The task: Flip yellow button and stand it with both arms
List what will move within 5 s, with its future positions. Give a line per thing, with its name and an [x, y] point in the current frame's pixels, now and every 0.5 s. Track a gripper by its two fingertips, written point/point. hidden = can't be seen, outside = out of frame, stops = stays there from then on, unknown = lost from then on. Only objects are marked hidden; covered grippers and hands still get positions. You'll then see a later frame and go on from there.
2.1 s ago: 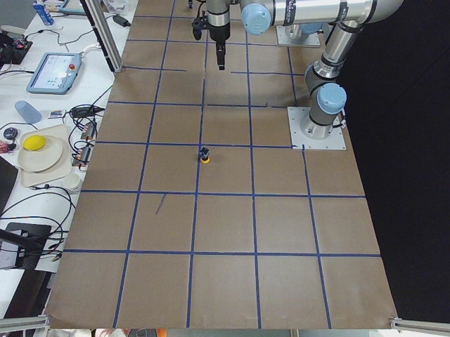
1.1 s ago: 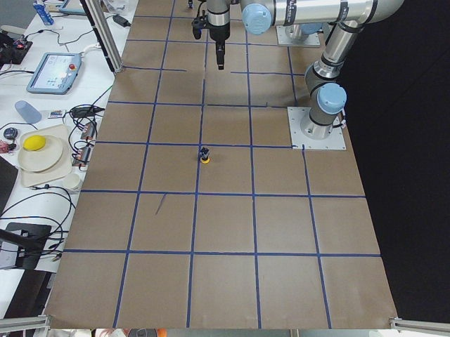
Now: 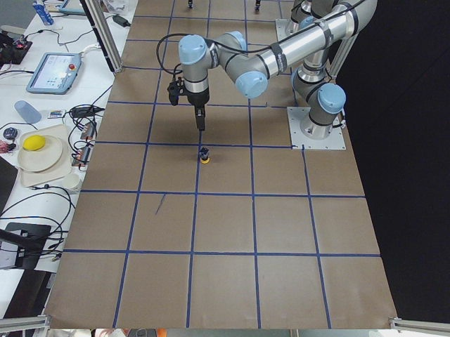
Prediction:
yellow button with black body: [205, 155] [205, 155] [205, 155] [205, 155] [205, 155] [205, 155] [205, 155] [207, 155] [205, 140] [202, 114] hidden
robot's left gripper: [202, 131]/[201, 114] [196, 156]/[196, 139] [197, 162]/[197, 144] [200, 163]/[201, 146] [202, 162]/[201, 147] [202, 162]/[201, 148] [204, 159]/[203, 150] [204, 159]/[203, 151] [201, 152]/[201, 146] [200, 118]/[198, 112] [198, 78]/[194, 72]

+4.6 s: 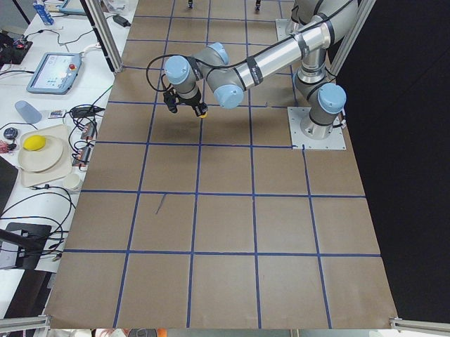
robot's left gripper: [200, 114]/[198, 108] [198, 74]/[193, 68] [195, 42]/[190, 35] [194, 17]/[188, 12] [193, 6]/[186, 2] outside outside outside outside outside outside

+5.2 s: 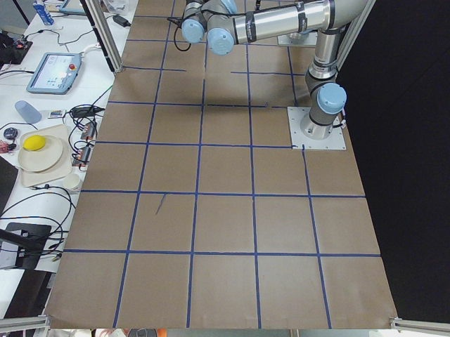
robot's left gripper: outside [200, 38]/[185, 22] [195, 70]/[190, 55] [206, 72]/[206, 58] [213, 74]/[213, 60] [211, 74]/[211, 60] stops
robot's right gripper: outside outside [200, 1]/[206, 1] outside outside outside outside outside outside outside outside

